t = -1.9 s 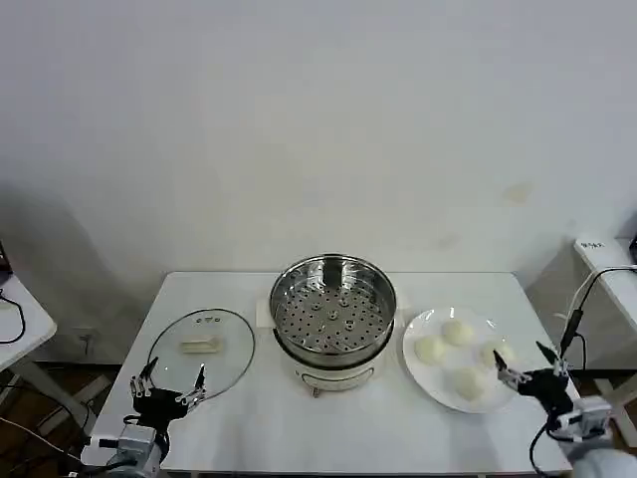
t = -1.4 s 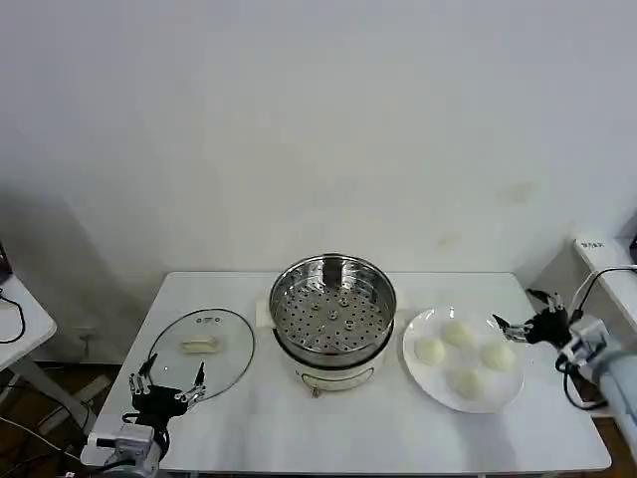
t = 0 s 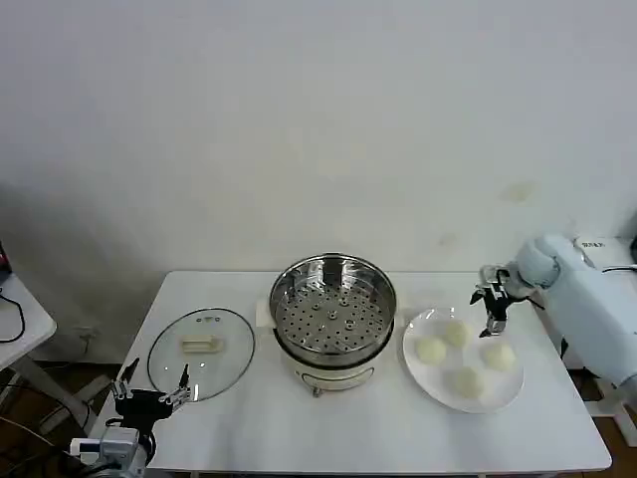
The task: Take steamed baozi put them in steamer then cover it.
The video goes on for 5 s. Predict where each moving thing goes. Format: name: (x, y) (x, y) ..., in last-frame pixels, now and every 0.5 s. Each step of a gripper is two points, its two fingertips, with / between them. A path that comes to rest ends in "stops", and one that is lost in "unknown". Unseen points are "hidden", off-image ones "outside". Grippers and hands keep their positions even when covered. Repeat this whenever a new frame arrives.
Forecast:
white steamed baozi: (458, 333) (458, 333) (458, 333) (458, 332) (459, 316) (438, 280) (395, 250) (359, 251) (339, 264) (333, 275) (330, 282)
robot's right gripper: (472, 339)/(465, 311) (462, 344)/(455, 318) (455, 346)/(450, 319) (454, 340)/(451, 326) (456, 323)/(454, 312) (427, 276)/(424, 263) (382, 253)/(376, 240) (355, 260)/(342, 251) (342, 274)/(328, 270) (341, 283)/(326, 280) (335, 293)/(319, 290)

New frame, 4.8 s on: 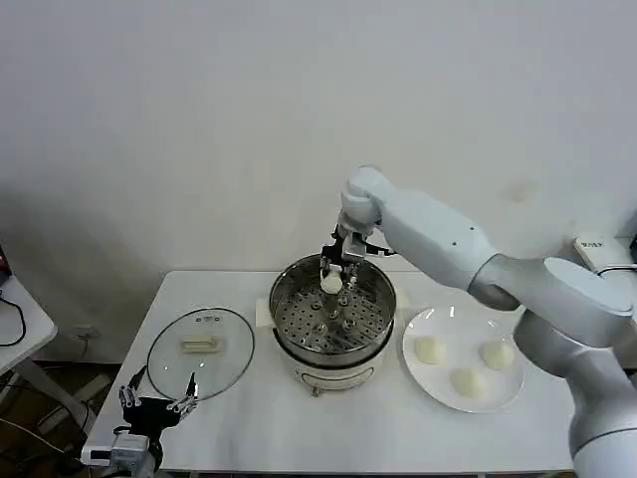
robot's left gripper: (153, 360)/(195, 365) (155, 361)/(196, 367) (156, 360)/(197, 366) (159, 357)/(200, 363) (164, 349)/(206, 356) (171, 348)/(211, 356) (171, 349)/(212, 357) (169, 351)/(209, 359) (168, 354)/(208, 362) stops
robot's right gripper: (337, 290)/(321, 287) (335, 295)/(316, 290) (341, 293)/(311, 285) (340, 280)/(310, 268) (380, 264)/(352, 242) (443, 274)/(427, 242) (464, 310)/(455, 278) (451, 346)/(445, 317) (438, 364)/(433, 336) (432, 361)/(427, 334) (428, 364)/(424, 337)

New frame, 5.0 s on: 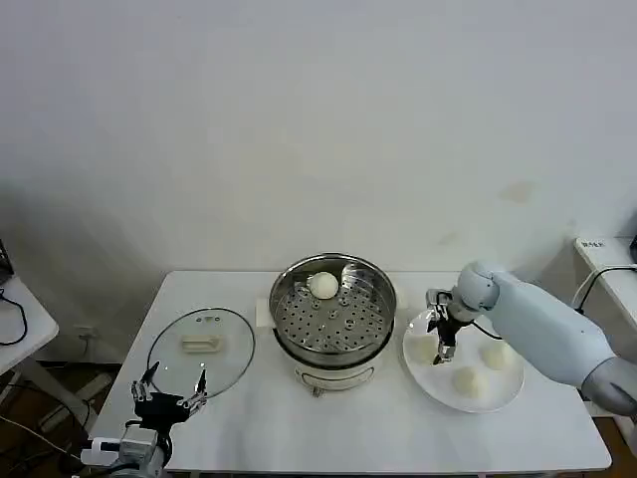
white steamed baozi: (430, 350) (428, 349) (431, 336) (415, 291) (375, 273) (329, 282) (305, 295) (299, 303) (298, 307) (297, 311) (297, 313)
robot's left gripper: (165, 356)/(205, 363) (167, 357)/(207, 364) (168, 356)/(208, 363) (165, 347)/(206, 354) (159, 344)/(201, 350) (156, 342)/(198, 347) (159, 343)/(201, 349) (158, 344)/(200, 350) (158, 345)/(200, 350) (163, 343)/(205, 349) (166, 341)/(208, 348)
robot's right gripper: (428, 364)/(424, 337) (427, 362)/(424, 342) (429, 342)/(427, 321) (414, 293)/(411, 270) (363, 286)/(360, 263) (318, 299)/(315, 276) (299, 313)/(296, 291) (293, 325)/(290, 303) (295, 326)/(291, 298) (322, 313)/(315, 283) (394, 311)/(387, 278)

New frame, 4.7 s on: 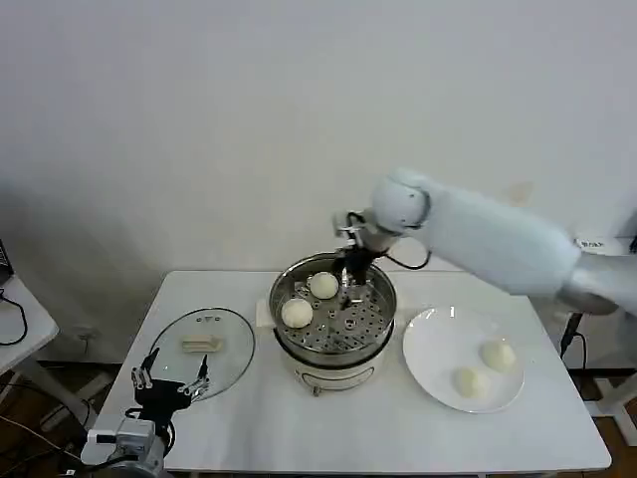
white steamed baozi: (468, 382) (468, 382) (468, 382) (468, 382) (468, 382) (468, 382) (468, 382) (470, 382) (468, 372) (461, 330) (439, 277)
robot's left gripper: (165, 342)/(206, 348) (168, 343)/(209, 349) (168, 343)/(209, 349) (168, 346)/(209, 352) (170, 348)/(211, 353) stops
robot's right gripper: (348, 308)/(341, 277) (422, 319)/(415, 286) (461, 361)/(452, 328) (471, 387)/(460, 355) (475, 394)/(464, 363) (470, 398)/(459, 367) (474, 400)/(462, 370) (474, 400)/(464, 372) (472, 392)/(464, 367) (468, 354)/(462, 329) (439, 275)/(435, 249)

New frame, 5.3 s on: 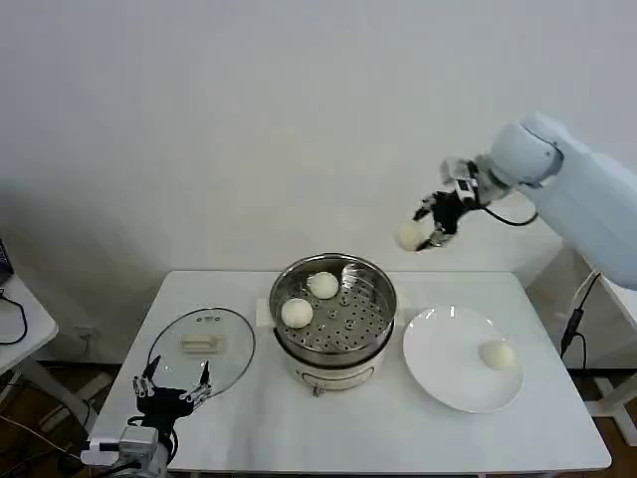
white steamed baozi: (411, 235) (353, 241) (342, 285) (336, 321) (333, 335) stops
robot's left gripper: (166, 349)/(207, 355) (159, 352)/(201, 356) (154, 355)/(196, 359) (155, 354)/(197, 358) (156, 355)/(198, 358) (158, 355)/(199, 359) (167, 349)/(208, 354) (183, 345)/(223, 352) (187, 347)/(227, 355) (185, 354)/(223, 361) (184, 356)/(222, 363)
robot's right gripper: (404, 248)/(399, 221) (357, 263)/(339, 240) (347, 304)/(321, 291) (350, 332)/(323, 324) (349, 343)/(320, 335) (348, 334)/(316, 323) (377, 316)/(346, 298) (437, 323)/(417, 291) (491, 353)/(479, 319) (507, 364)/(496, 332) (503, 367)/(493, 336)

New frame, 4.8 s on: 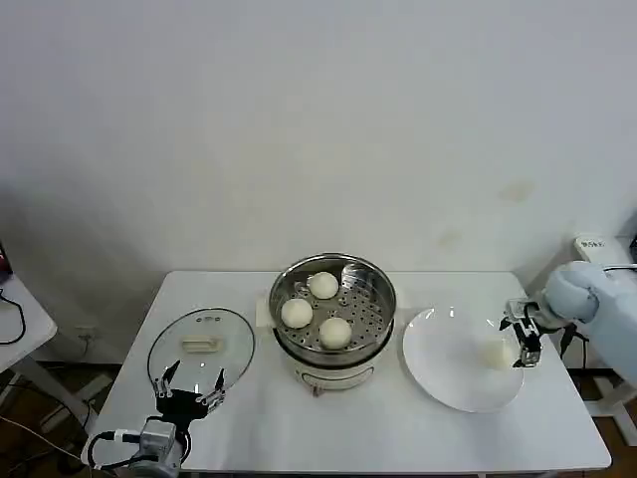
white steamed baozi: (498, 355) (498, 355) (496, 355) (495, 355) (494, 352) (485, 332) (434, 283) (376, 260) (347, 273) (353, 292) (361, 300)
robot's left gripper: (185, 355)/(223, 362) (183, 358)/(221, 365) (182, 359)/(220, 366) (182, 360)/(220, 366) (183, 359)/(220, 365) (182, 357)/(220, 363) (182, 352)/(220, 357) (176, 348)/(215, 354) stops
robot's right gripper: (507, 366)/(497, 336) (496, 366)/(487, 337) (495, 370)/(485, 342) (496, 372)/(487, 344) (497, 368)/(490, 345) (487, 346)/(481, 323) (427, 295)/(422, 271) (370, 275)/(370, 250) (343, 290)/(343, 265) (350, 308)/(351, 284) (358, 317)/(358, 287)

